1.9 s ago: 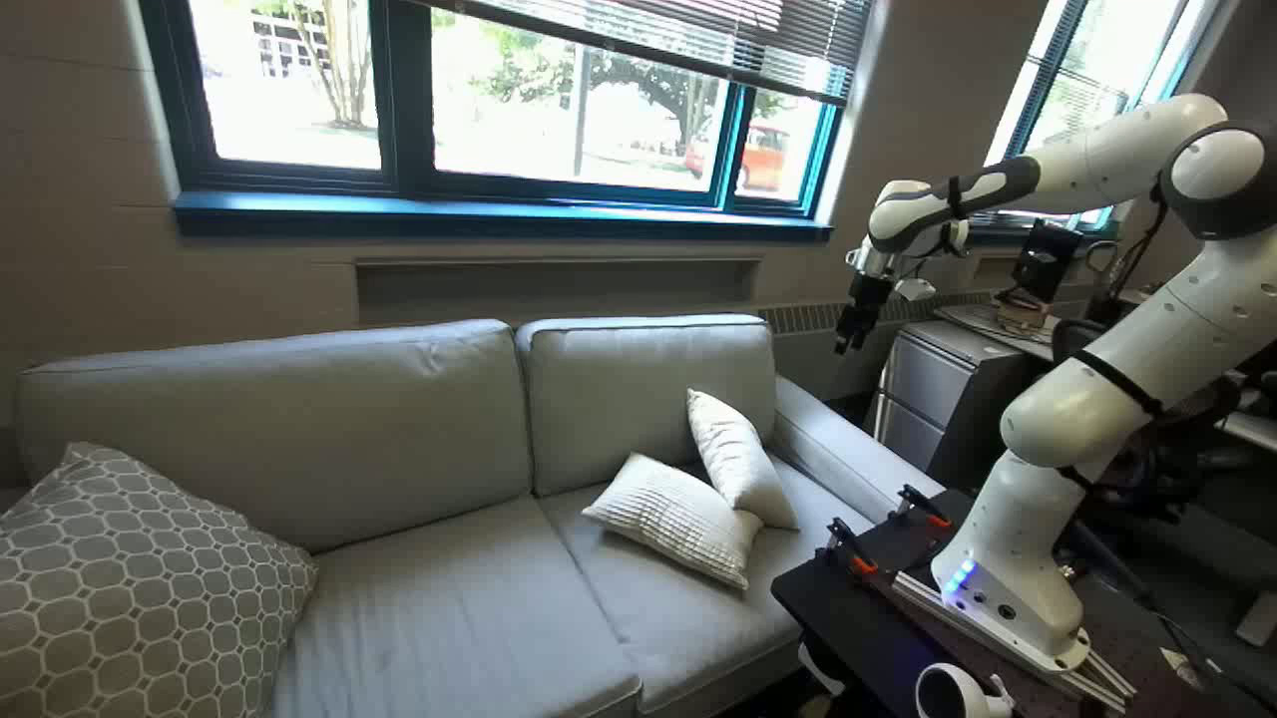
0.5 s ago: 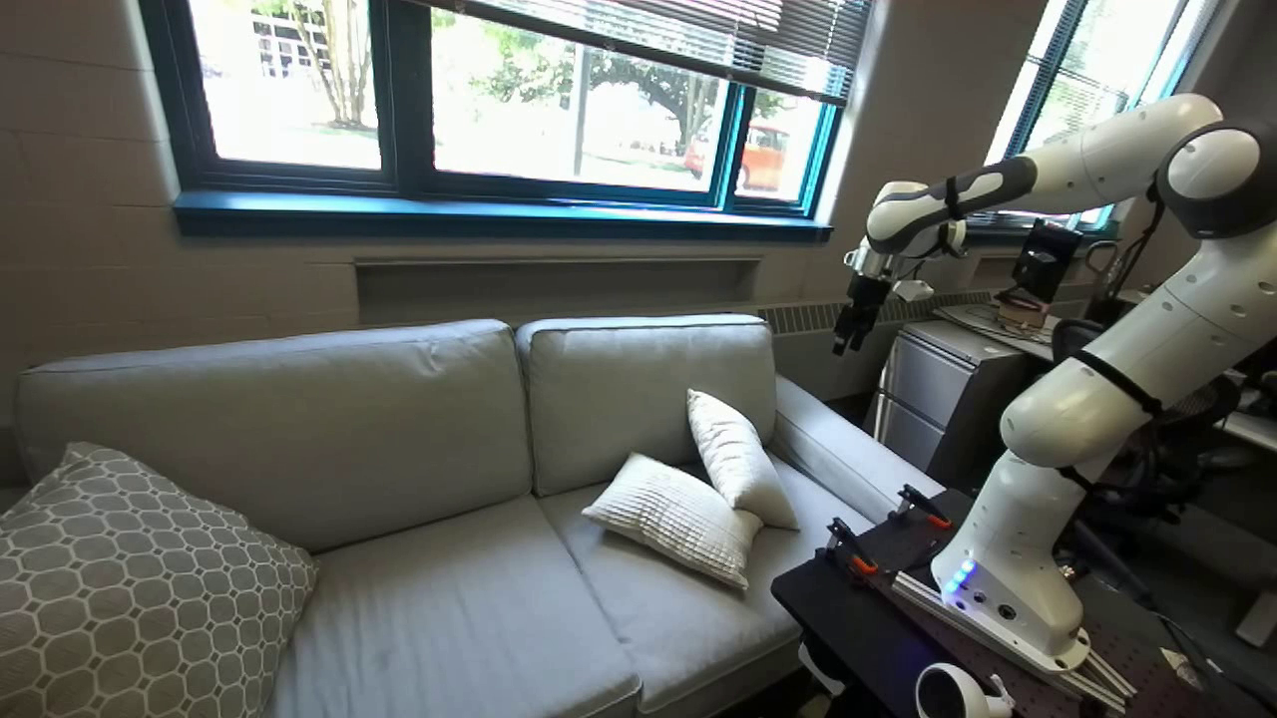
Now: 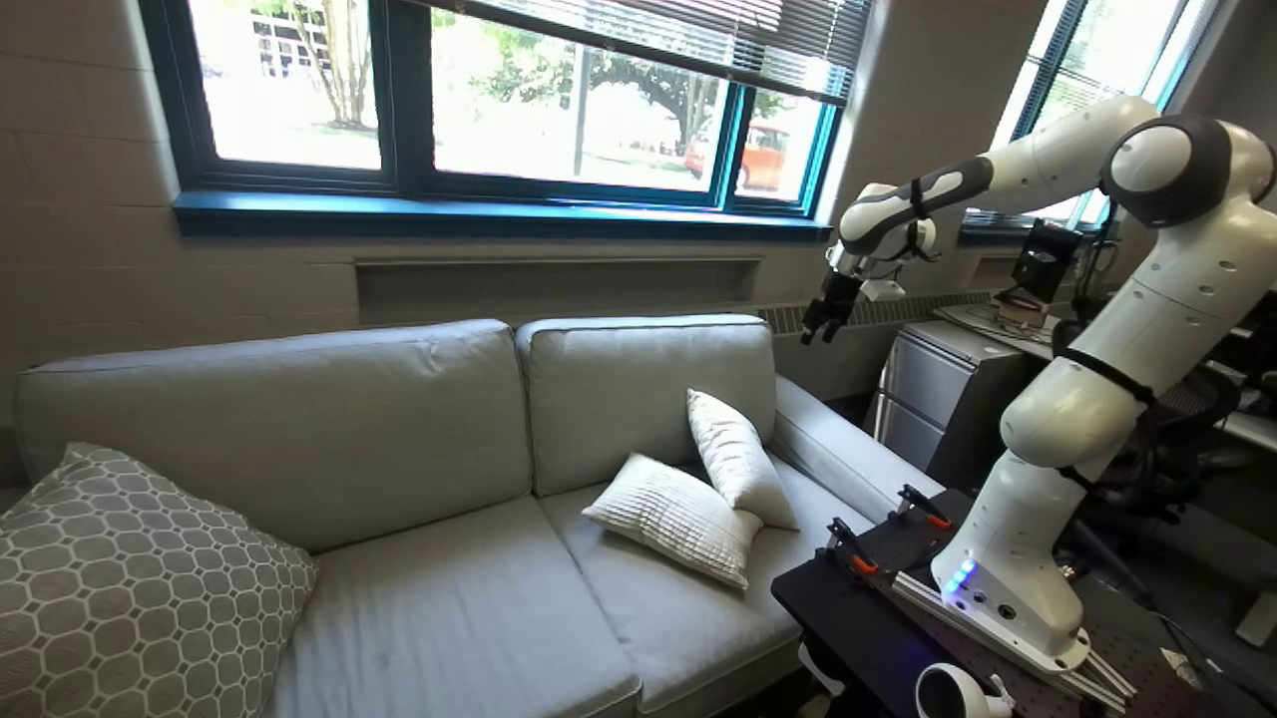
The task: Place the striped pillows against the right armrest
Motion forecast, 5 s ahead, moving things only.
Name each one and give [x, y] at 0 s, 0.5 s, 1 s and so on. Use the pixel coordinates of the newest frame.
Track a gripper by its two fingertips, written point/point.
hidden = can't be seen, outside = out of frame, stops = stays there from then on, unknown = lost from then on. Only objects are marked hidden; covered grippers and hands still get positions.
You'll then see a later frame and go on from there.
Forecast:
white striped pillow: [738, 461] [738, 461] [738, 461] [738, 461] [738, 461] [738, 461] [738, 462] [739, 464] [746, 461] [770, 447] [791, 444]
gripper: [825, 341]/[806, 343] [782, 344]/[754, 343] [754, 368]/[723, 364] [748, 401]/[717, 399] [748, 399]/[717, 397] [737, 429]/[706, 426] [739, 459]/[709, 455] [739, 466]/[717, 464] [735, 453]/[728, 452] [767, 432]/[766, 431] [800, 425]/[799, 425]

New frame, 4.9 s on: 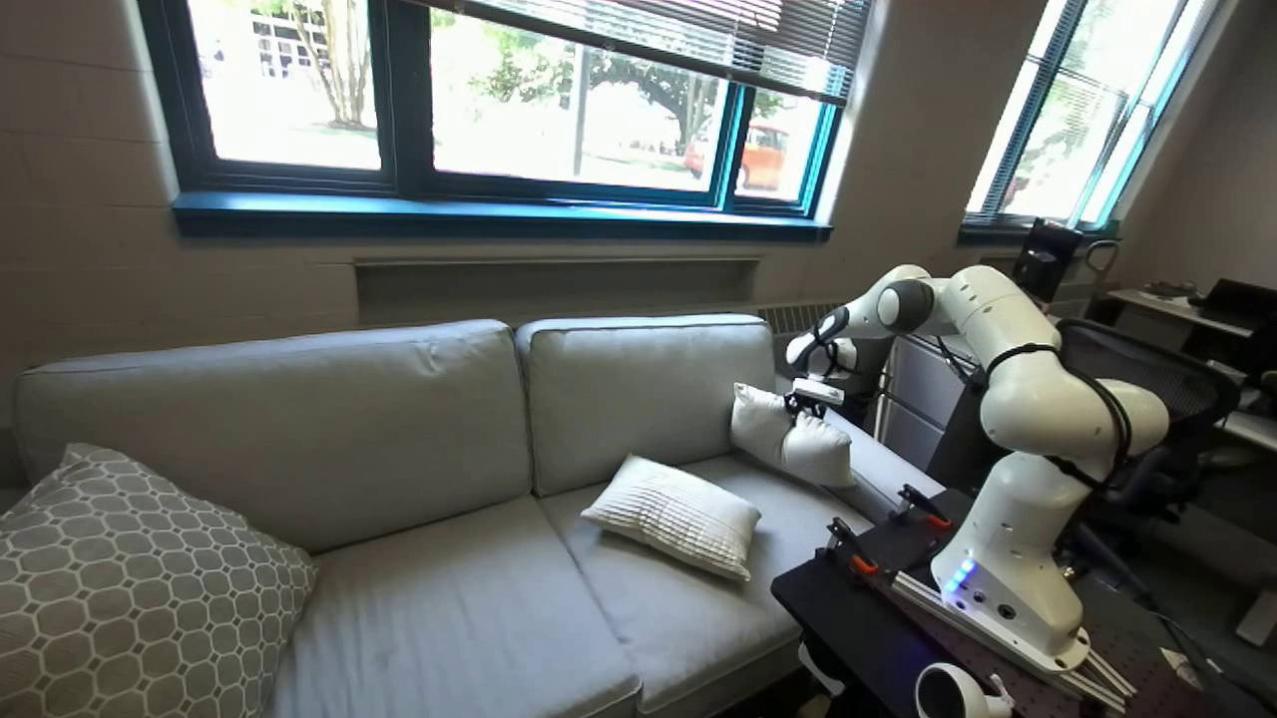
white striped pillow: [790, 439] [794, 457] [788, 456] [781, 453] [805, 448] [833, 444] [855, 434] [870, 422] [863, 407] [855, 392] [831, 375]
gripper: [797, 424]/[796, 424] [790, 429]/[789, 428] [763, 423]/[762, 422] [778, 425]/[778, 424] [810, 436]/[809, 435] [844, 418]/[843, 418] [871, 402]/[871, 402] [888, 396]/[887, 396] [906, 390]/[905, 389] [897, 373]/[896, 372] [839, 332]/[838, 332]

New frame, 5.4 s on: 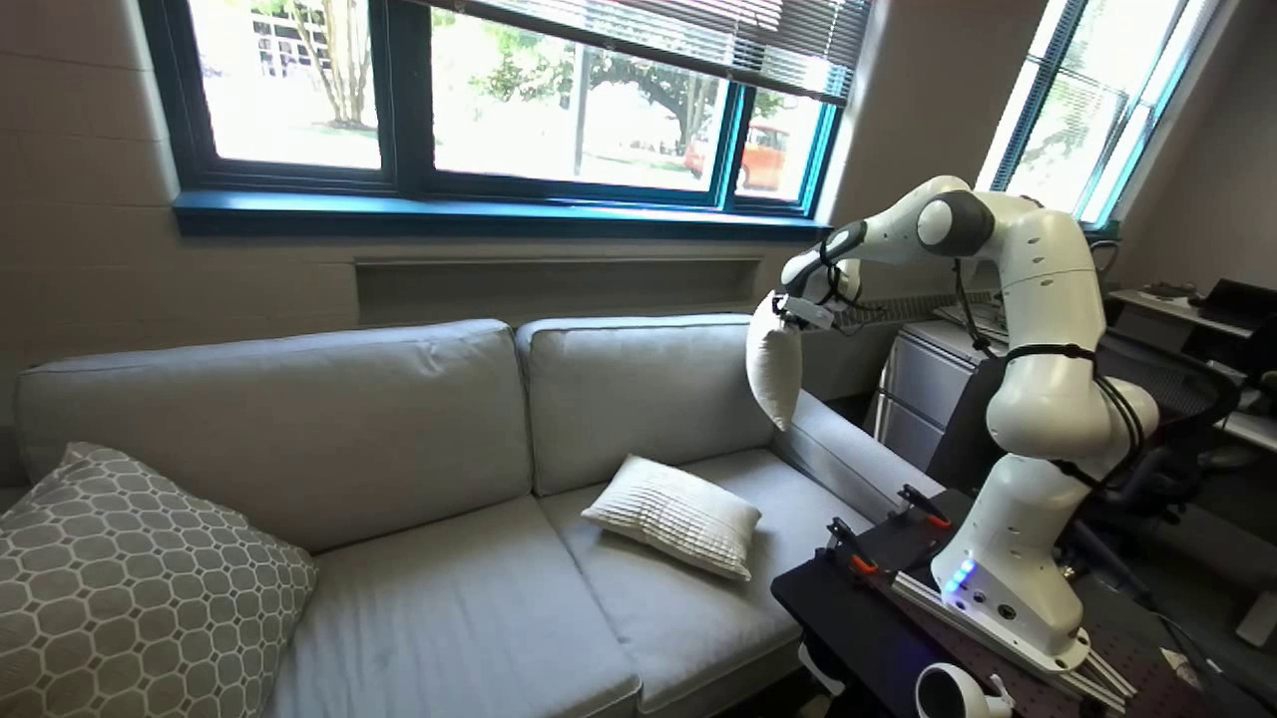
white striped pillow: [774, 359] [767, 382] [760, 405] [760, 424] [785, 429] [794, 433] [802, 437] [829, 433] [805, 444] [790, 459] [790, 459]
gripper: [778, 323]/[777, 323] [734, 350]/[733, 349] [739, 392]/[738, 392] [768, 412]/[767, 412] [805, 421]/[804, 420] [825, 445]/[824, 445] [830, 440]/[830, 439] [857, 409]/[855, 409] [877, 403]/[859, 399] [862, 385]/[835, 380] [807, 367]/[781, 363]

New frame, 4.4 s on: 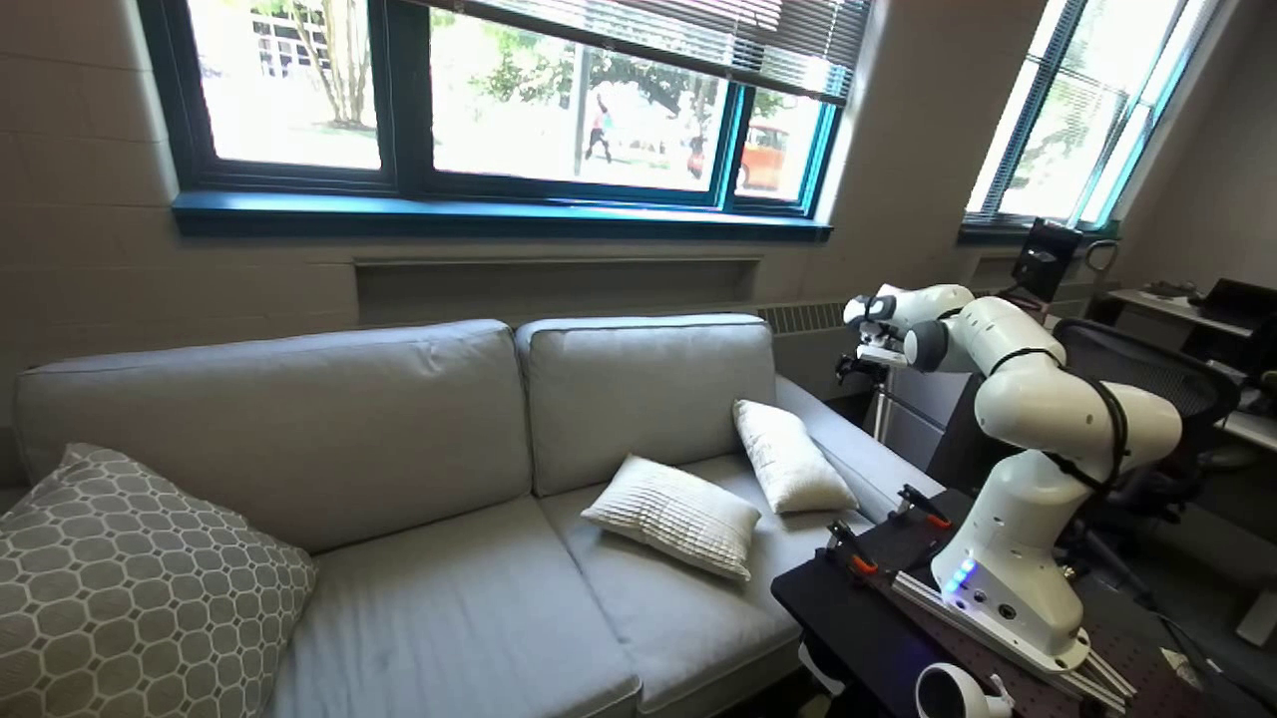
white striped pillow: [674, 517] [674, 517] [674, 517] [674, 517] [674, 517] [674, 517] [678, 513] [685, 496] [697, 479] [700, 476] [711, 477]
gripper: [869, 391]/[841, 385] [819, 368]/[793, 363] [756, 375]/[731, 371] [695, 410]/[668, 406] [663, 464]/[634, 465] [670, 506]/[643, 523] [687, 513]/[670, 541] [698, 478]/[690, 491] [715, 458]/[713, 460] [714, 453]/[711, 454] [724, 446]/[721, 446]

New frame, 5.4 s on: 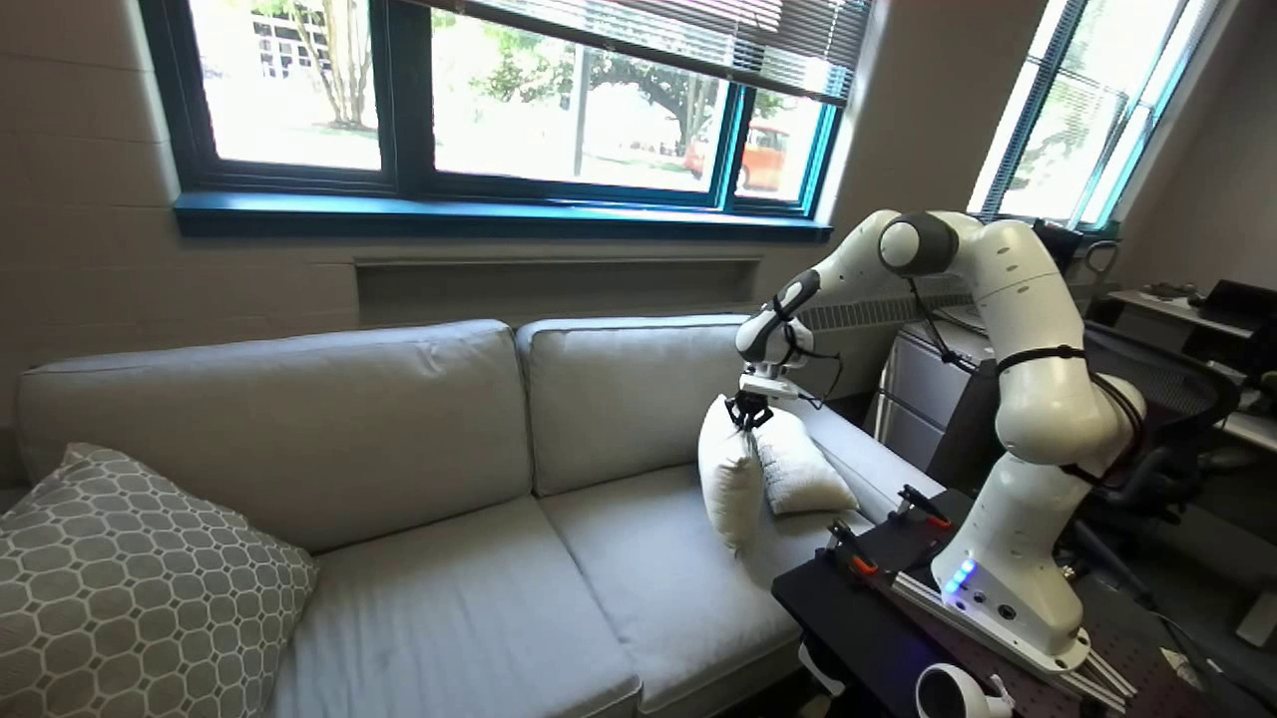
white striped pillow: [730, 473] [746, 466] [764, 461] [780, 458] [767, 473] [704, 520] stops
gripper: [742, 438]/[739, 437] [764, 433]/[761, 433] [786, 431]/[784, 430] [823, 434]/[821, 434] [845, 440]/[832, 438] [837, 432]/[810, 428] [799, 419]/[771, 415] [757, 424]/[727, 420] [763, 445]/[732, 444] [796, 452]/[768, 454] [818, 445]/[802, 450]

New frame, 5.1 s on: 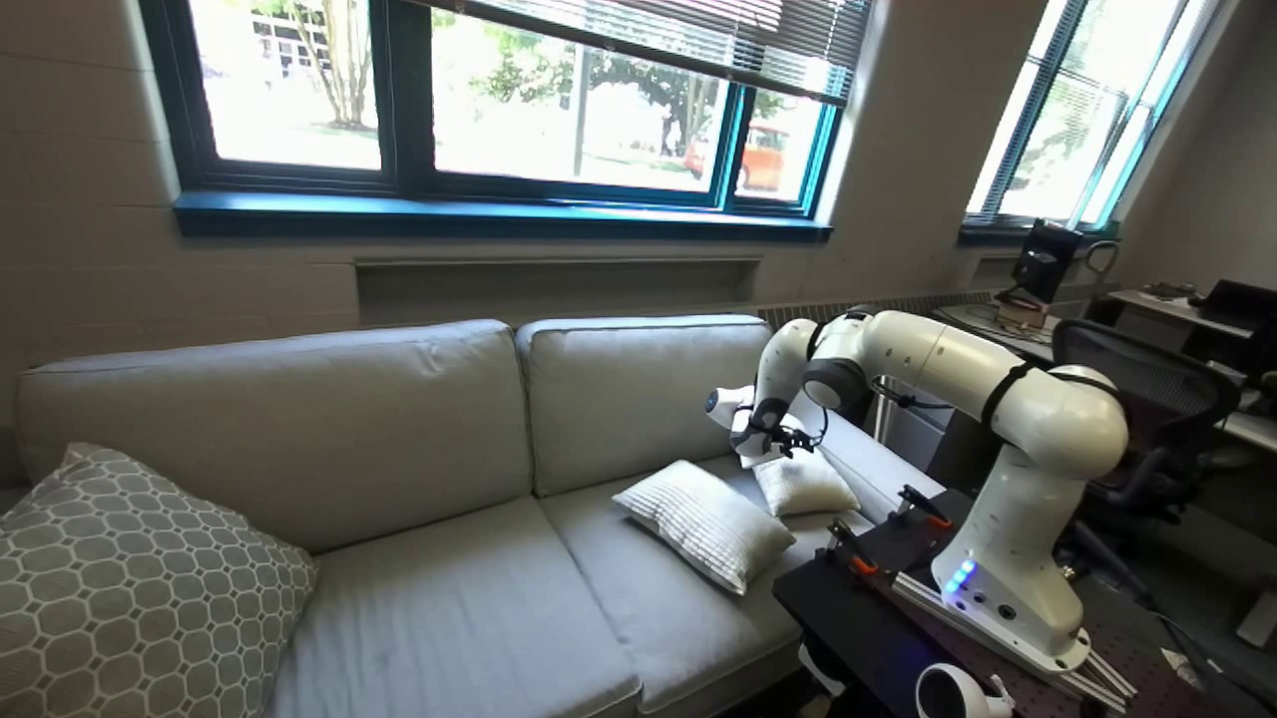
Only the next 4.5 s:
white striped pillow: [792, 463] [790, 461] [790, 461] [790, 461] [793, 461] [797, 459] [794, 459] [773, 467] [750, 465] [770, 466]
gripper: [811, 446]/[793, 451] [773, 440]/[747, 444] [767, 439]/[740, 445] [767, 444]/[740, 450] [791, 446]/[767, 452] [793, 448]/[783, 450] [780, 449]/[778, 449] [739, 451]/[736, 451] [732, 434]/[729, 433] [775, 444]/[772, 443]

